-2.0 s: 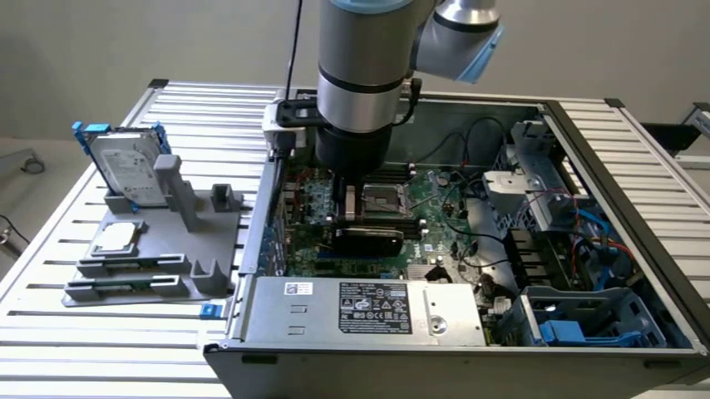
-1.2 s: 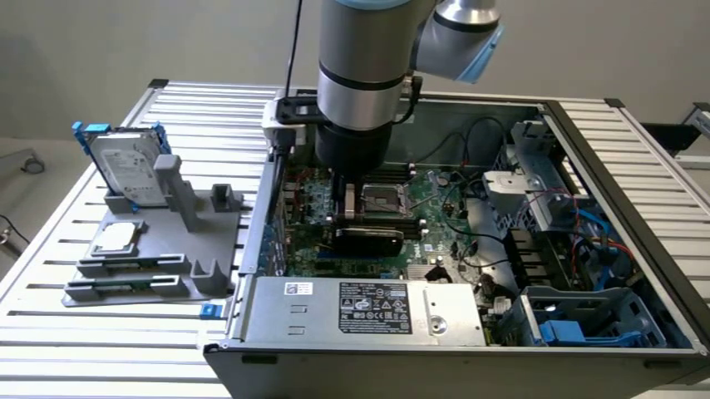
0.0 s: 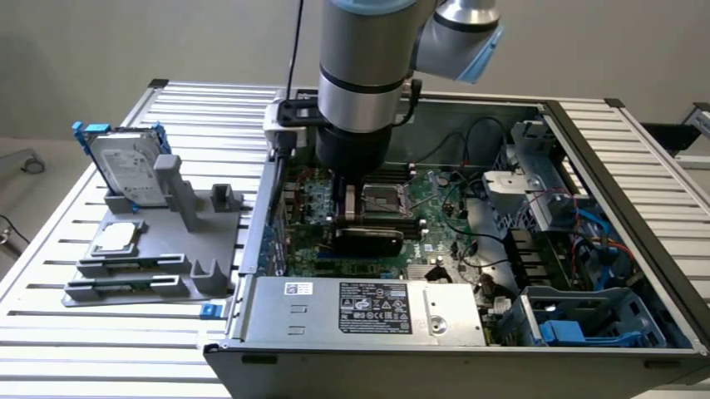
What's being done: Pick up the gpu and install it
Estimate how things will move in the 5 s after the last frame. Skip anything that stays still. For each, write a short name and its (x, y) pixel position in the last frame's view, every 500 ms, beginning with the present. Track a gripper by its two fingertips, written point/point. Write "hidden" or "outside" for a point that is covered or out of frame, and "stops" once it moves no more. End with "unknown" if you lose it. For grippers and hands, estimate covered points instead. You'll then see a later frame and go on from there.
gripper: (340, 222)/(340, 223) (340, 224)/(340, 225) (340, 226)/(340, 226) (340, 221)/(340, 222) (339, 216)/(339, 216) (334, 216)/(334, 216) (325, 215)/(325, 215) (312, 214)/(312, 214) (306, 214)/(306, 215) (301, 217)/(301, 218) (295, 218)/(295, 219)

